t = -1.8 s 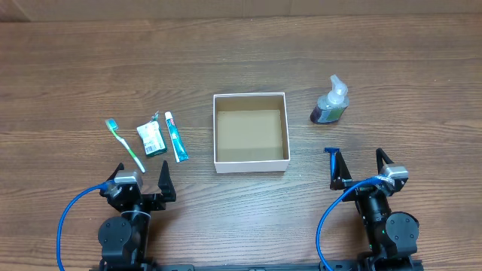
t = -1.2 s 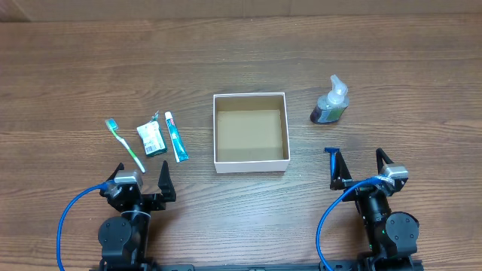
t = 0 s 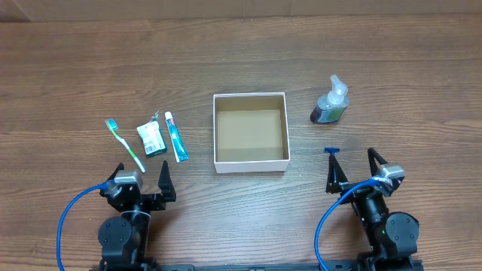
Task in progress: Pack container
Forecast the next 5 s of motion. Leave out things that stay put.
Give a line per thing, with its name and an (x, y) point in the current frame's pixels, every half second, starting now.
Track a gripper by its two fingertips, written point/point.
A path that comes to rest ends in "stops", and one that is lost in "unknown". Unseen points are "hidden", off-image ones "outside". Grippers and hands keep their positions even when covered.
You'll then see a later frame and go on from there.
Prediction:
pump soap bottle: (331, 104) (331, 104) (331, 104) (331, 104) (331, 104) (331, 104) (312, 100) (294, 96) (261, 104) hidden hidden
robot's right gripper: (331, 157)/(368, 150) (353, 117)/(397, 118) (328, 75)/(368, 76) (322, 84)/(352, 75) (323, 86)/(342, 81) (330, 84)/(336, 83) (335, 75)/(342, 74) (294, 76)/(302, 75) (259, 86)/(267, 83) (263, 86)/(270, 84) (263, 88)/(270, 86)

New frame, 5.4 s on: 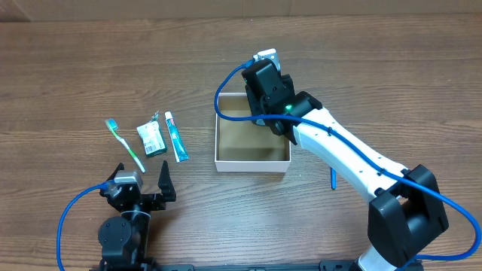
blue razor: (332, 166) (332, 166) (332, 166) (332, 166) (332, 166) (333, 167) (334, 168) (321, 155) (300, 132) (275, 127) (271, 128)
robot's right gripper: (256, 88)/(278, 83) (266, 87)/(294, 80) (355, 100)/(388, 104) (335, 140)/(363, 145) (328, 159)/(352, 162) (324, 163)/(347, 166) (335, 168)/(337, 169) (334, 157)/(335, 158) (306, 121)/(307, 121) (269, 127)/(270, 127) (269, 127)/(273, 127)

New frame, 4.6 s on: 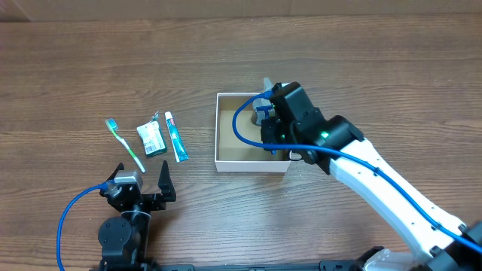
blue razor: (269, 129) (271, 127) (269, 142) stops
robot's left gripper: (120, 161)/(161, 158) (120, 161)/(161, 158) (120, 161)/(161, 158) (120, 161)/(161, 158) (120, 161)/(161, 158) (132, 159)/(171, 160) (170, 163)/(199, 179) (119, 148)/(162, 139) (120, 135)/(159, 121) (127, 135)/(160, 116) (138, 136)/(167, 118)
robot's right gripper: (268, 129)/(269, 129) (269, 127)/(273, 126) (263, 132)/(284, 128) (284, 130)/(308, 128) (355, 120)/(394, 135) stops

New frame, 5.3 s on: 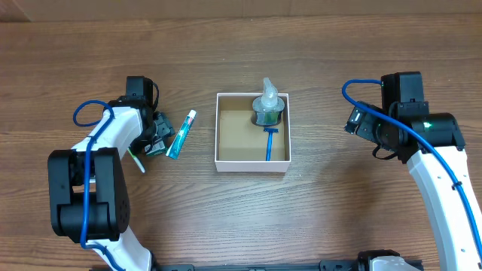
green and white packet: (152, 138) (152, 138) (171, 116) (228, 124) (243, 134) stops
robot's left gripper: (142, 138)/(164, 125) (145, 141)/(159, 134) (150, 111)/(166, 105) (232, 116)/(250, 114) (235, 126)/(252, 123) (222, 132)/(256, 128) (184, 102)/(228, 104) (168, 103)/(205, 110) (169, 125)/(202, 133) (169, 116)/(202, 124) (170, 116)/(202, 127)

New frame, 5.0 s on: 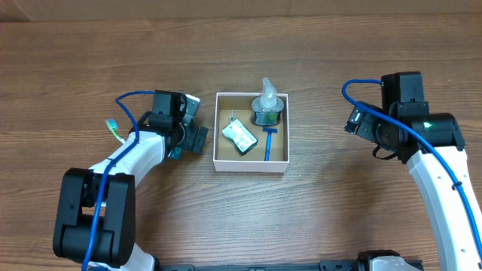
teal toothpaste tube: (182, 135) (182, 136) (183, 138) (182, 138) (181, 142) (199, 129) (242, 123) (260, 124) hidden (240, 141) (240, 141)
robot's left gripper: (170, 115)/(202, 127) (180, 117)/(197, 124) (179, 116)/(186, 118) (177, 122)/(195, 127) (186, 124)/(188, 125) (186, 96)/(190, 96) (250, 112)/(253, 112) (255, 110)/(262, 109) (252, 107)/(265, 106) (185, 132)/(209, 127) (109, 159)/(136, 135)

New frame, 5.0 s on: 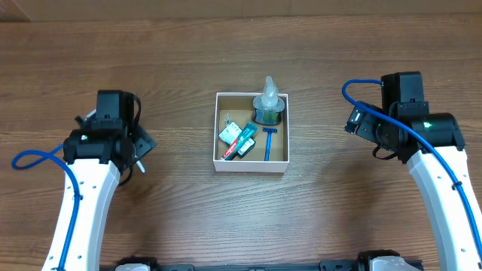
green and white toothbrush: (125, 145) (125, 145) (125, 145) (125, 145) (125, 145) (127, 145) (130, 146) (132, 147) (130, 154) (166, 106) (220, 102)
robot's left gripper: (109, 159)/(136, 135) (109, 165)/(135, 138) (108, 161)/(133, 138) (116, 152)/(133, 138) (120, 144)/(128, 138) (129, 145)/(132, 142) (128, 131)/(141, 121) (123, 153)/(138, 140) (128, 151)/(129, 150) (165, 99)/(165, 99) (239, 96)/(240, 96)

